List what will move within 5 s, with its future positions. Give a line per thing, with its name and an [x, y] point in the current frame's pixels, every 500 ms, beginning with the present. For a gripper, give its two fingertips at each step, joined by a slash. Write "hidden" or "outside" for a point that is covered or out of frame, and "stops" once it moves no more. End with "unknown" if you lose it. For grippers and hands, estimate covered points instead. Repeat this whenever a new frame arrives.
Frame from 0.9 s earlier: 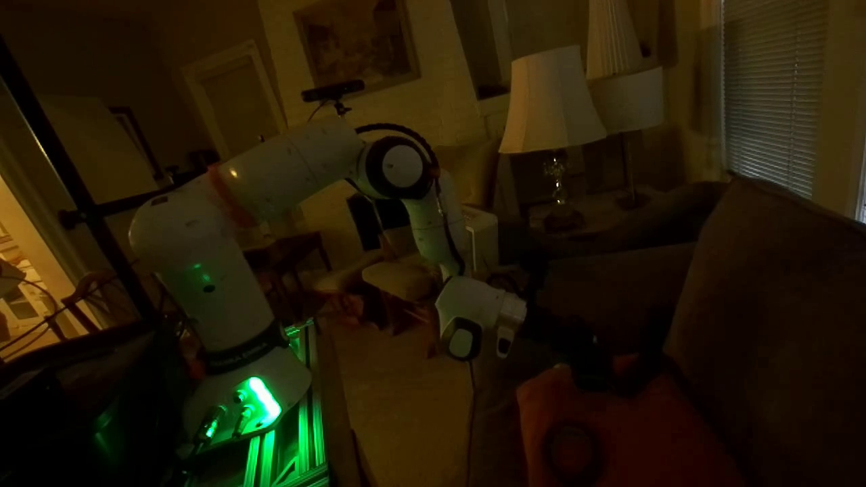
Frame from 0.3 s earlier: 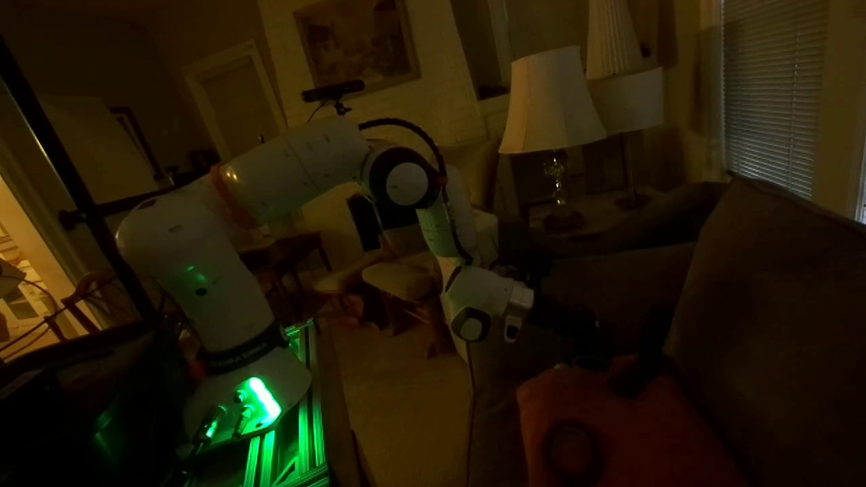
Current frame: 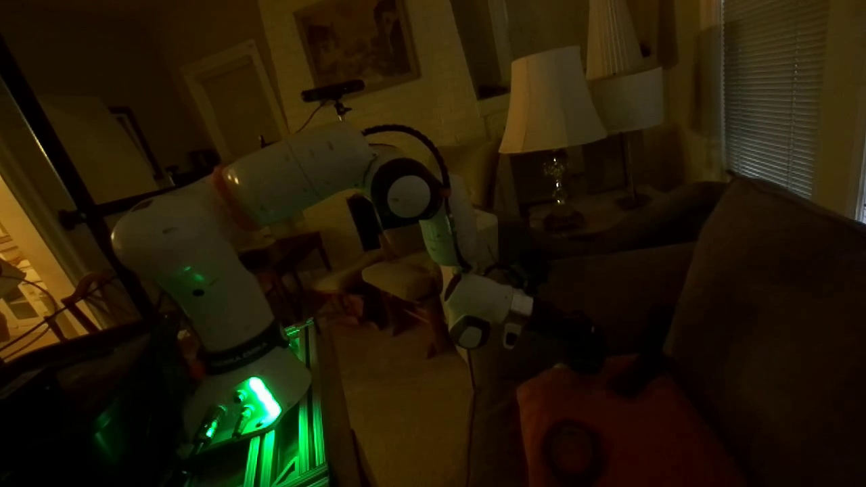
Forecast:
black cup: [583, 345] [583, 356] [585, 363] [585, 366] [586, 373] [587, 380] stops
gripper: [600, 335]/[602, 334] [598, 347]/[600, 346] [596, 356]/[610, 351] [594, 365]/[613, 359] [601, 377]/[622, 369] [603, 390]/[622, 385] [599, 397]/[619, 392] [600, 400]/[620, 397] [607, 404]/[629, 403] [603, 392]/[628, 394] [594, 391]/[619, 398]

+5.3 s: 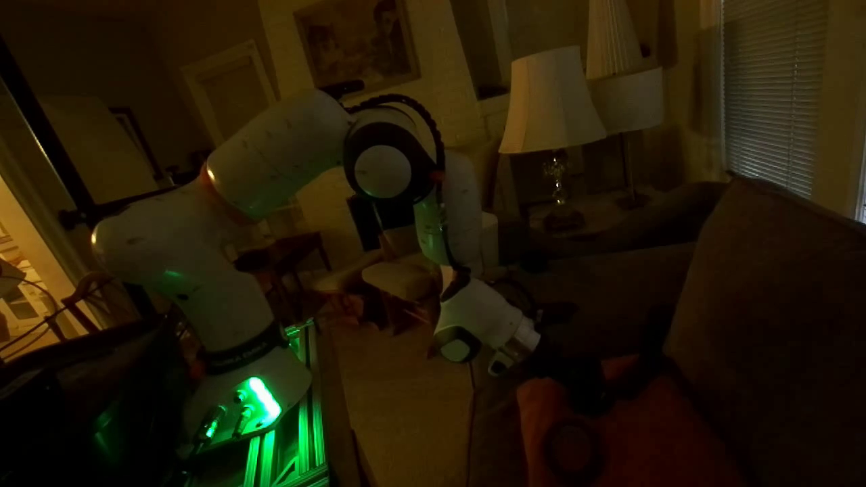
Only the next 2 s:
gripper: [585, 392]/[611, 402] [583, 380]/[609, 391] [570, 358]/[599, 368] [567, 332]/[599, 338] [565, 333]/[597, 339]

